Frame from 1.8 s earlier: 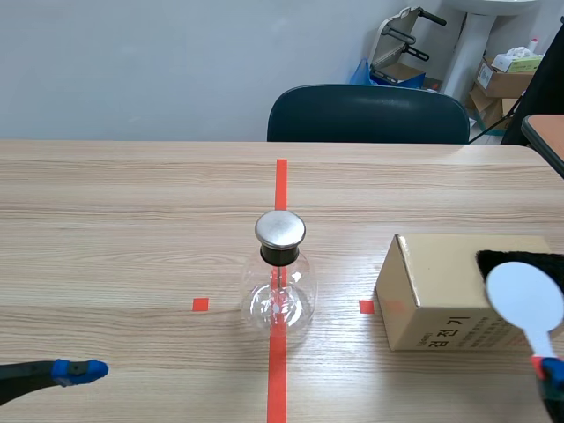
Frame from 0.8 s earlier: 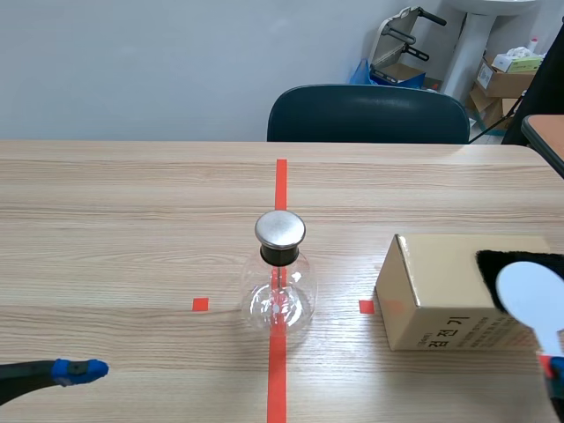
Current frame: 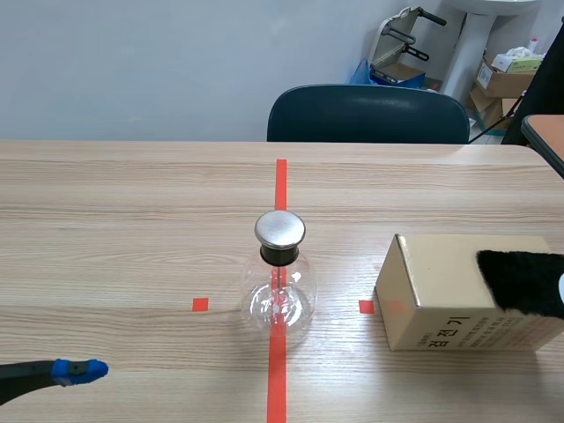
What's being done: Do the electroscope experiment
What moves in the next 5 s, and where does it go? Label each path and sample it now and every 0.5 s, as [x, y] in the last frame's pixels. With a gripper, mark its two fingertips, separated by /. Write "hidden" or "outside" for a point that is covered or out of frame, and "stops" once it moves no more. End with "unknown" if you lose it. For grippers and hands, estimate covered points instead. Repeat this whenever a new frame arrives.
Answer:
white round paddle: [561, 288] [560, 293] [552, 300] [540, 305] [540, 305] [540, 305] [551, 218] [534, 128] [487, 128] [435, 164] [384, 200]
robot's left gripper: [102, 377]/outside [102, 376]/outside [102, 376]/outside [103, 378]/outside [112, 358]/[119, 379] [145, 297]/[145, 297] [147, 289]/[147, 289] [164, 289]/[164, 289] [202, 316]/[202, 316] [219, 336]/[219, 336] [212, 313]/[212, 313]
robot's right gripper: outside outside outside [562, 379]/outside outside outside outside outside [469, 168]/[470, 167] [399, 245]/[400, 243] [388, 254]/[389, 253]

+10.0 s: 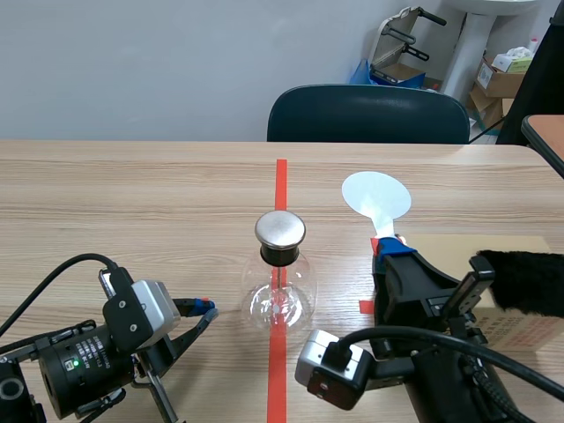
white round paddle: [377, 201] [360, 202] [293, 218] [277, 223] [277, 223] [298, 216] [387, 203] [377, 204] [343, 208] [308, 213] [301, 214]
robot's right gripper: [382, 254]/[383, 253] [369, 257]/[369, 256] [314, 276]/[314, 275] [301, 283]/[301, 282] [301, 283]/[301, 282] [319, 273]/[319, 272] [393, 253]/[393, 252] [430, 252]/[430, 251] [387, 253]/[388, 252] [328, 269]/[328, 268] [309, 279]/[309, 278]

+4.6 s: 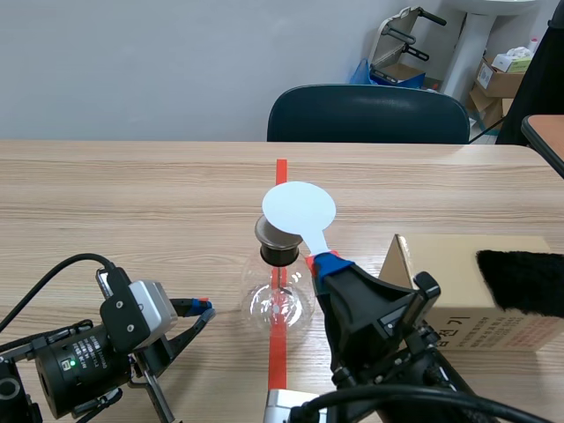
white round paddle: [301, 214] [301, 214] [301, 215] [311, 214] [357, 207] [403, 200] stops
robot's right gripper: [321, 273]/[321, 272] [309, 279]/[309, 278] [309, 279]/[309, 278] [334, 267]/[334, 266] [398, 252]/[398, 251] [405, 252]/[405, 251] stops

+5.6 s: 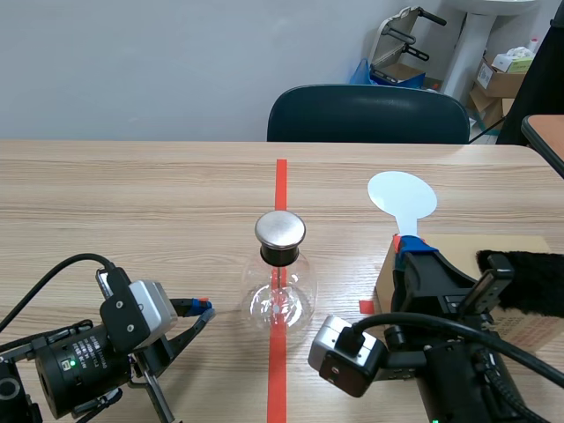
white round paddle: [403, 200] [403, 200] [369, 205] [335, 210] [300, 215] [295, 217] [290, 219] stops
robot's right gripper: [405, 252]/[405, 251] [405, 252]/[405, 251] [405, 252]/[405, 251] [386, 254]/[386, 252] [319, 273]/[320, 272] [308, 279]/[309, 278] stops

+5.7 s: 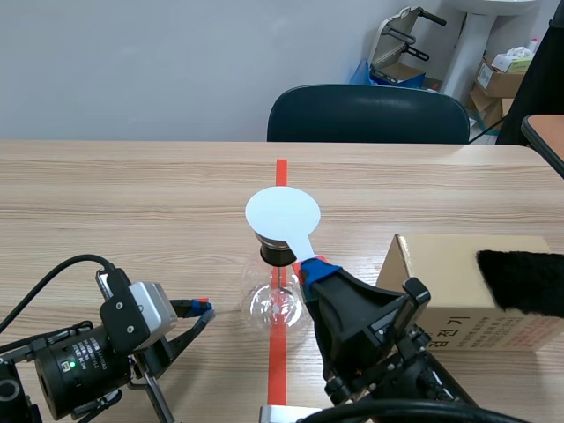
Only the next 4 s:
white round paddle: [286, 220] [286, 220] [286, 220] [297, 217] [357, 204] [406, 203] [341, 212] [288, 220] [282, 222]
robot's right gripper: [309, 279]/[309, 278] [309, 279]/[309, 278] [309, 279]/[309, 278] [309, 279]/[309, 278] [380, 254]/[380, 253] [406, 252]/[406, 251] [341, 264]/[341, 263] [308, 279]/[309, 278] [304, 281]/[304, 280]

